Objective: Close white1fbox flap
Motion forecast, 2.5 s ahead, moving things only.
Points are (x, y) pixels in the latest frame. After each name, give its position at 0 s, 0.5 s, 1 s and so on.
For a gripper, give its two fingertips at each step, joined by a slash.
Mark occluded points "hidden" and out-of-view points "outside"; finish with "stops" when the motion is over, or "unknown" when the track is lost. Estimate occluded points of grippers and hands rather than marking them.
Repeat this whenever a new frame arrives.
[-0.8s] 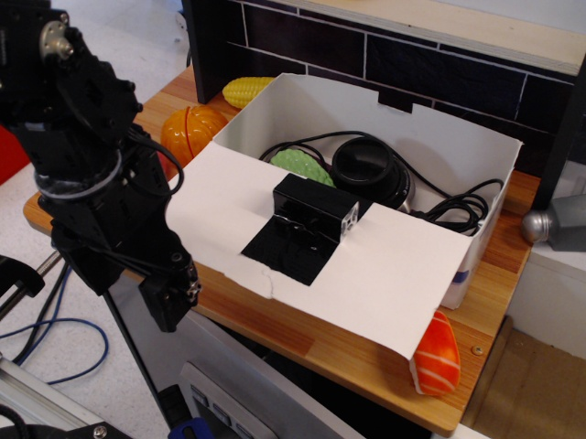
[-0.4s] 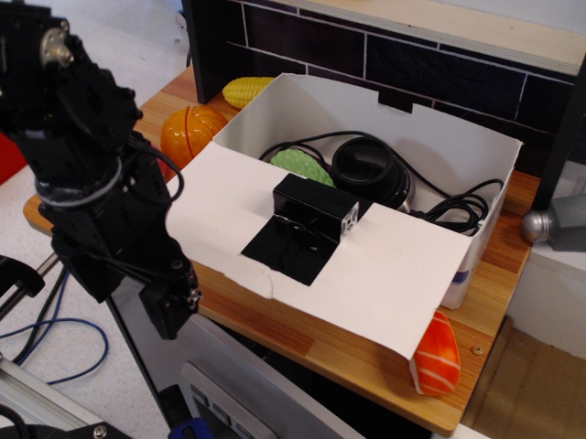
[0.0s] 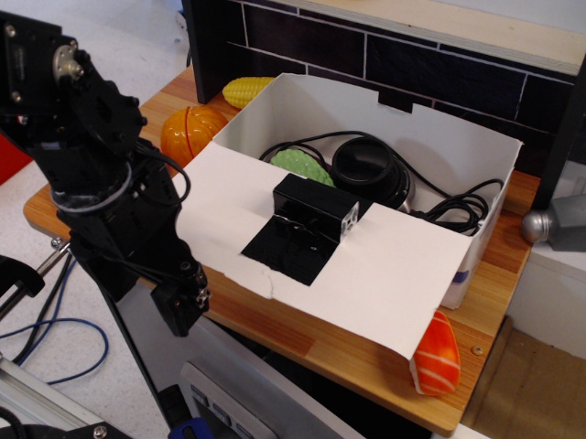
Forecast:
white box flap: (311, 245) (311, 241) (323, 209) (337, 171) (363, 137) (374, 132)
black robot gripper: (116, 300)/(181, 335) (119, 283)/(183, 319) (138, 230)/(205, 265) (170, 173)/(240, 211) (237, 135)/(305, 171) (293, 117)/(357, 148)

